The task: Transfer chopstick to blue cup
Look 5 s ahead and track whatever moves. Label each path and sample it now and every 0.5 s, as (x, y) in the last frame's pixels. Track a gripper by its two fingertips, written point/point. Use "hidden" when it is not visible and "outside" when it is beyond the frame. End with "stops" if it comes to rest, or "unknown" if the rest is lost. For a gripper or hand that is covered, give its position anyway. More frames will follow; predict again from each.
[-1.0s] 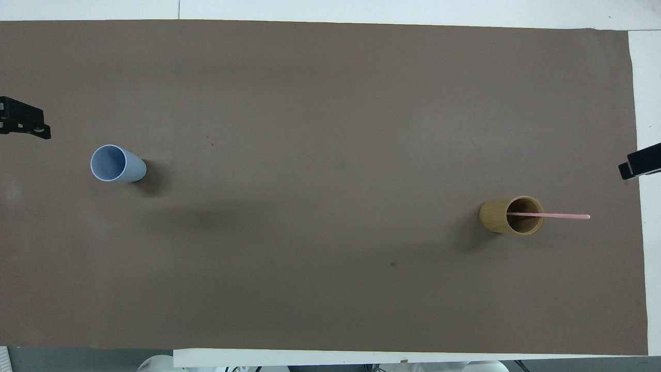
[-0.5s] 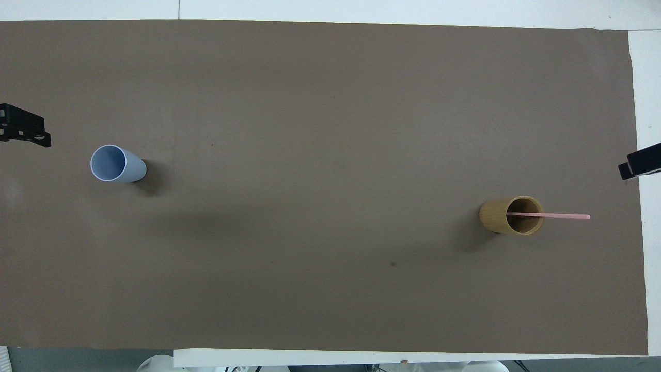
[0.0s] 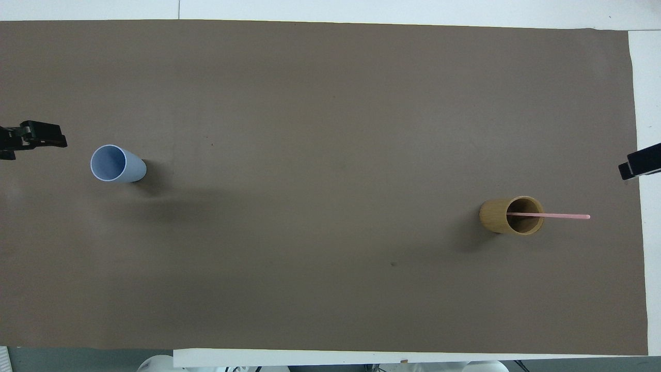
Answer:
blue cup: (118, 164) (118, 164) (132, 161) (236, 167) (280, 171) (289, 182) (284, 179) stops
robot's left gripper: (60, 141)/(10, 153) (96, 159)/(54, 170) (110, 167)/(90, 172) (223, 160)/(221, 160) (273, 175)/(263, 178) (225, 129)/(183, 148) (60, 129)/(6, 142) (28, 131)/outside (30, 143)/outside (27, 148)/outside (27, 151)/outside
robot's right gripper: outside/(625, 172) outside/(625, 172) outside/(625, 172) outside/(625, 172) outside/(622, 172) (659, 156)/(602, 169) (611, 175)/(581, 202) (591, 188)/(570, 222) (584, 208)/(568, 239) (574, 219)/(568, 232) (573, 220)/(572, 224)

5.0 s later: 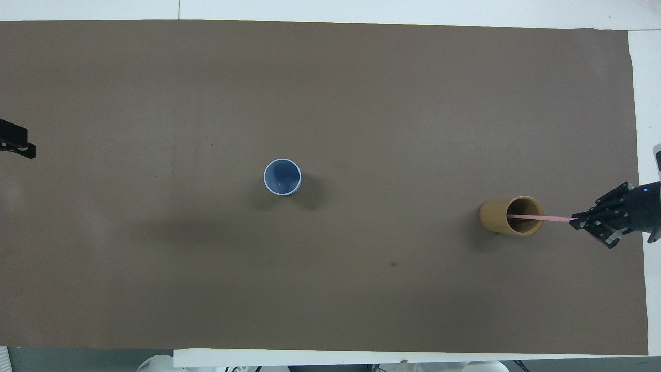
pink chopstick: (540, 218) (578, 208) (544, 187) (359, 168) hidden hidden (288, 194) stops
robot's left gripper: (27, 151)/outside (27, 151)/outside (27, 151)/outside (27, 151)/outside (27, 151)/outside (27, 151)/outside (27, 151)/outside (27, 151)/outside (27, 151)/outside (26, 149)/outside (10, 129)/outside
robot's right gripper: (574, 220)/(572, 223) (629, 211)/(626, 215) (586, 192)/(581, 195) (382, 182)/(376, 183) (311, 186)/(306, 186) (309, 205)/(305, 206) (324, 194)/(296, 195) (456, 115)/(400, 112) outside/(609, 145) outside/(627, 164) outside/(627, 170)

